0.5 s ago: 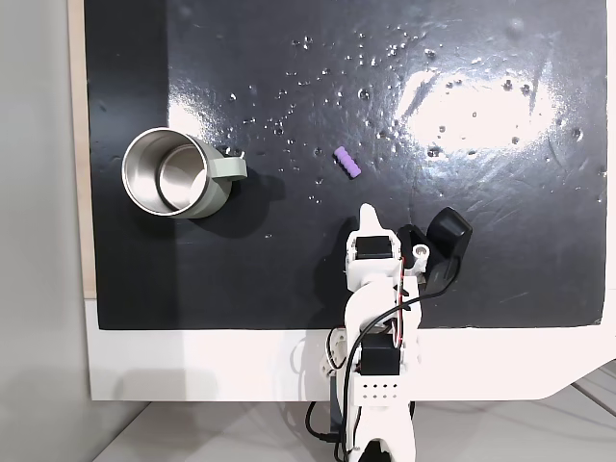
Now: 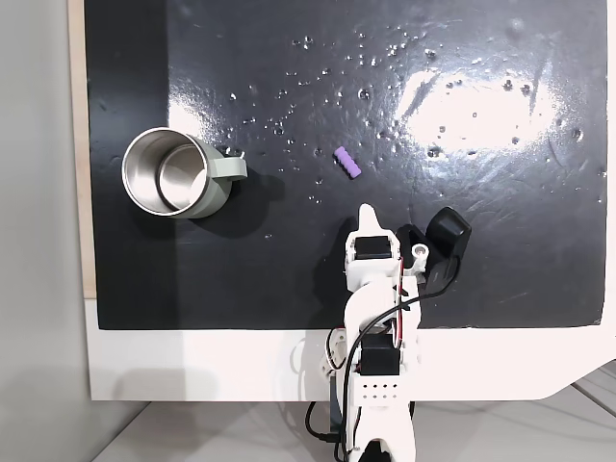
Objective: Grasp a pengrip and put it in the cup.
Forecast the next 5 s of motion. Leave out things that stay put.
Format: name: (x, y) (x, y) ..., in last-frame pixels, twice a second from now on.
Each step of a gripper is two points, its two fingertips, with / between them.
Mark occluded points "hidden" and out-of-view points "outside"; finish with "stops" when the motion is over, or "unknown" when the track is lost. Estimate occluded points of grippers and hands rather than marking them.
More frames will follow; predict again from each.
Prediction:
gripper: (376, 208)/(376, 208) (380, 216)/(380, 216) (369, 182)/(367, 181) (365, 174)/(347, 177) (382, 145)/(356, 154) (365, 151)/(341, 162) (360, 171)/(337, 182) (363, 166)/(362, 167) (364, 160)/(363, 160) (262, 156)/(261, 155) (178, 168)/(177, 168)

